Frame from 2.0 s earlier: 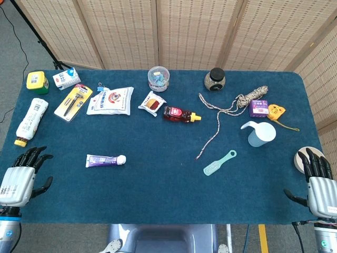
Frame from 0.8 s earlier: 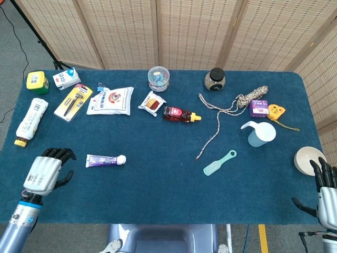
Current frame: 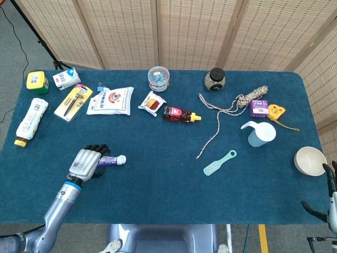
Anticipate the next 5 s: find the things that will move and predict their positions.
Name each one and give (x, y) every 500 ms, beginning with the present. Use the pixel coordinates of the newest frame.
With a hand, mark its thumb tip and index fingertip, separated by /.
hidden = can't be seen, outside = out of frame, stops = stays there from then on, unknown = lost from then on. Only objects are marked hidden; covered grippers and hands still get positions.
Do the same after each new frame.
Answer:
purple toothpaste tube: (105, 161) (105, 161) (105, 161) (106, 161) (107, 162) (110, 162) (114, 160) (118, 159) (122, 160) (129, 160) (136, 160)
left robot hand: (104, 168)/(110, 153) (109, 167)/(114, 154) (111, 166)/(116, 155) (114, 166)/(118, 155) (116, 166)/(119, 156) (118, 166)/(122, 157) (122, 165)/(126, 157) (125, 164)/(130, 156) (128, 165)/(134, 157) (136, 165)/(143, 158) (143, 165)/(150, 158)
right robot hand: (302, 201)/(323, 164) (308, 205)/(333, 168) (311, 207)/(336, 171) (314, 208)/(336, 172) (313, 207)/(336, 170) (310, 203)/(336, 167) (300, 198)/(323, 160) (283, 192)/(302, 153) (272, 188)/(286, 148) (253, 189)/(259, 150) (230, 192)/(228, 156)

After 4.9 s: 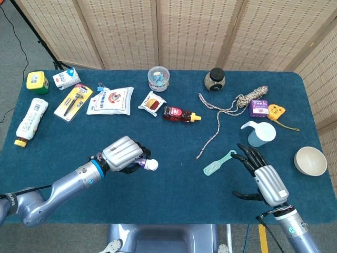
purple toothpaste tube: (134, 160) (145, 161) (155, 161) (160, 159) (165, 161) (169, 161) stops
left robot hand: (141, 165)/(148, 158) (151, 166)/(159, 159) (161, 166)/(168, 159) (166, 164)/(173, 157) (170, 166)/(177, 159) (174, 166)/(181, 159) (177, 166)/(183, 159) stops
right robot hand: (232, 192)/(231, 154) (222, 195)/(215, 161) (216, 194)/(208, 161) (213, 195)/(205, 165) (210, 195)/(201, 163) (207, 195)/(197, 162) (204, 195)/(194, 162) (202, 194)/(193, 161) (201, 195)/(190, 163) stops

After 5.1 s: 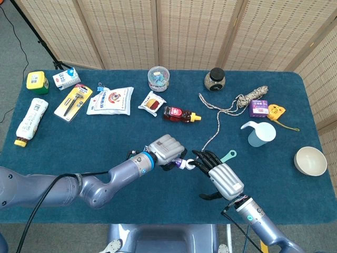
purple toothpaste tube: (171, 159) (170, 158) (171, 157) (162, 155) (154, 152) (154, 152) (159, 153) (165, 156) (166, 155) (163, 152) (163, 152)
left robot hand: (176, 164)/(182, 157) (175, 163)/(182, 155) (177, 161)/(183, 154) (168, 160)/(174, 152) (160, 156)/(166, 148) (160, 155)/(166, 147) (166, 157)/(172, 149) (172, 160)/(178, 152) (173, 159)/(179, 151) (171, 156)/(176, 148) (172, 156)/(177, 147)
right robot hand: (199, 195)/(189, 163) (200, 196)/(190, 167) (197, 196)/(188, 171) (206, 192)/(198, 157) (211, 187)/(212, 146) (228, 168)/(220, 142) (233, 160)/(224, 139) (229, 155)/(224, 135) (215, 150)/(213, 131) (197, 147)/(198, 128) (187, 144)/(191, 125)

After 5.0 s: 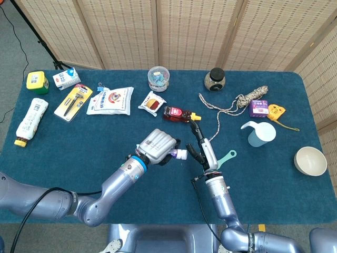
purple toothpaste tube: (163, 152) (164, 151) (166, 151) (167, 151) (170, 152) (171, 151) (171, 151) (172, 151) (166, 151) (152, 153) (143, 159)
left robot hand: (172, 156)/(177, 147) (173, 155)/(178, 146) (175, 154)/(180, 145) (176, 154)/(181, 145) (179, 155)/(184, 147) (180, 155)/(185, 145) (180, 154)/(185, 145) (181, 154)/(186, 145) (175, 154)/(181, 145) (161, 156)/(167, 147) (147, 160)/(156, 148)
right robot hand: (187, 144)/(191, 125) (184, 142)/(189, 123) (186, 139)/(186, 125) (189, 137)/(184, 128) (190, 136)/(184, 127) (190, 135)/(185, 126) (188, 135)/(185, 125) (188, 135)/(185, 125) (190, 136)/(190, 125) (194, 137)/(198, 123) (200, 139)/(207, 120)

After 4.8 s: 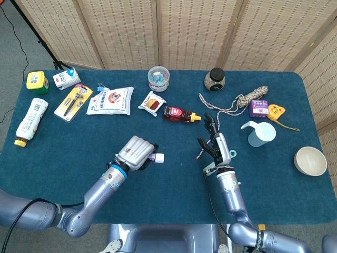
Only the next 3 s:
purple toothpaste tube: (141, 157) (147, 161) stops
left robot hand: (150, 160)/(156, 151) (143, 160)/(156, 143) (119, 150)/(130, 131) (89, 147)/(97, 128) (55, 157)/(61, 141) (36, 169)/(42, 153) (32, 172)/(39, 157)
right robot hand: (199, 138)/(205, 120) (202, 140)/(210, 119) (208, 149)/(219, 117) (222, 157)/(234, 119) (248, 168)/(260, 130) (268, 180)/(282, 142) (272, 182)/(287, 145)

